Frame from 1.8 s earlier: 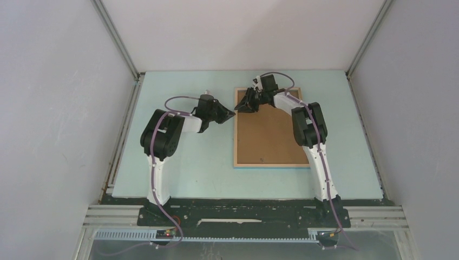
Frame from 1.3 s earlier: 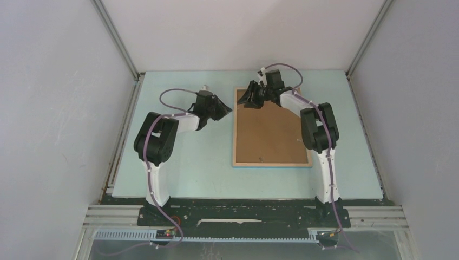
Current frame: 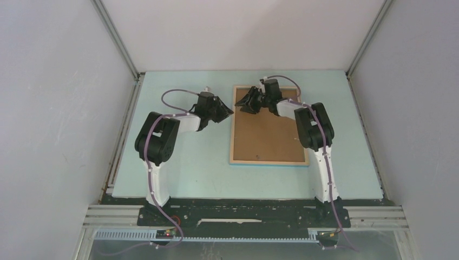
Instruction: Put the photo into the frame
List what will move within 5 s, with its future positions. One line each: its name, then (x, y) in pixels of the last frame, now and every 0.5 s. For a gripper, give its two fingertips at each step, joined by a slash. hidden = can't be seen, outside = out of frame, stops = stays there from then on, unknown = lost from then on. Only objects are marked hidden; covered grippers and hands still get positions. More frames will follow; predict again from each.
robot's left gripper: (228, 115)/(233, 112) (224, 143)/(237, 135) (237, 174)/(247, 160) (242, 167)/(244, 158) (237, 154)/(237, 152) (223, 132)/(223, 132) (223, 125)/(223, 125) (224, 123)/(224, 123) stops
robot's right gripper: (237, 104)/(241, 108) (252, 96)/(261, 100) (252, 102)/(270, 102) (265, 108)/(281, 110) (263, 107)/(279, 109) (250, 106)/(263, 106) (235, 120)/(245, 121) (228, 129)/(238, 132) (225, 127)/(234, 131) (221, 128)/(229, 131) (222, 127)/(230, 130)

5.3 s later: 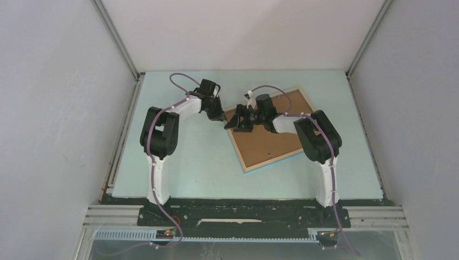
robot's left gripper: (225, 119)/(225, 119) (215, 126)/(226, 121) (233, 151)/(239, 148) (227, 141)/(227, 141) (226, 145)/(226, 145) (229, 153)/(229, 153) (227, 157)/(228, 156) stops
robot's right gripper: (225, 127)/(233, 129) (245, 120)/(254, 120) (248, 122)/(257, 123) (249, 122)/(258, 123) (269, 127)/(283, 132) (308, 131)/(323, 140) (309, 115)/(324, 122) (306, 122)/(322, 129) (306, 121)/(322, 127) (307, 122)/(320, 126) (310, 123)/(319, 126)

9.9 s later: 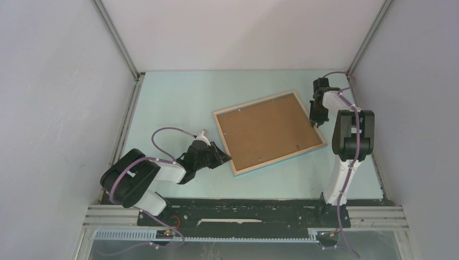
wooden picture frame with brown backing: (267, 131) (268, 131) (269, 131) (269, 131) (268, 131) (269, 141) (270, 148) stops
robot's left gripper: (229, 158)/(231, 157) (232, 163)/(242, 159) (212, 127)/(228, 124) (214, 99)/(230, 94) (228, 110)/(242, 105) (222, 132)/(234, 125) (231, 144)/(241, 137) stops
robot's right gripper: (315, 126)/(315, 126) (286, 115)/(291, 116) (291, 125)/(306, 130) (314, 140)/(326, 152) (299, 140)/(311, 150) (296, 130)/(309, 137) (297, 131)/(310, 136) (302, 133)/(316, 139) (304, 136)/(315, 141) stops

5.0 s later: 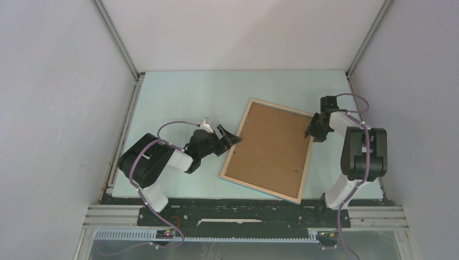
wooden picture frame with brown backing: (271, 149) (271, 148) (271, 147) (271, 147) (271, 147) (271, 147) (271, 147) (270, 146) (266, 140) (267, 143) (262, 135)
robot's right gripper: (306, 137)/(312, 140) (306, 134)/(311, 137) (306, 132)/(311, 137) (306, 129)/(314, 135) (305, 129)/(314, 133) (306, 131)/(313, 135) (310, 133)/(311, 133) (303, 130)/(310, 135) (281, 106)/(291, 110) (300, 129)/(315, 135) (299, 150)/(312, 158)

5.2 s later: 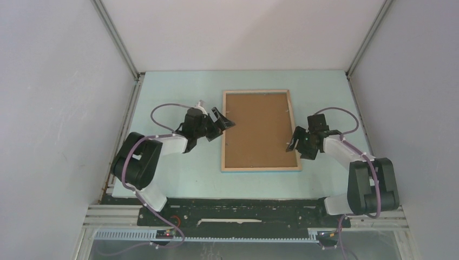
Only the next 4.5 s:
robot's left gripper: (223, 133)/(234, 124) (217, 142)/(228, 133) (217, 140)/(228, 131) (217, 140)/(228, 132) (217, 140)/(228, 131) (217, 139)/(228, 130) stops
robot's right gripper: (288, 150)/(301, 156) (291, 141)/(303, 145) (287, 143)/(299, 147) (288, 143)/(299, 146) (289, 144)/(299, 146) (290, 143)/(297, 146) (291, 141)/(297, 144) (289, 140)/(292, 144) (288, 131)/(301, 138) (281, 144)/(296, 147)

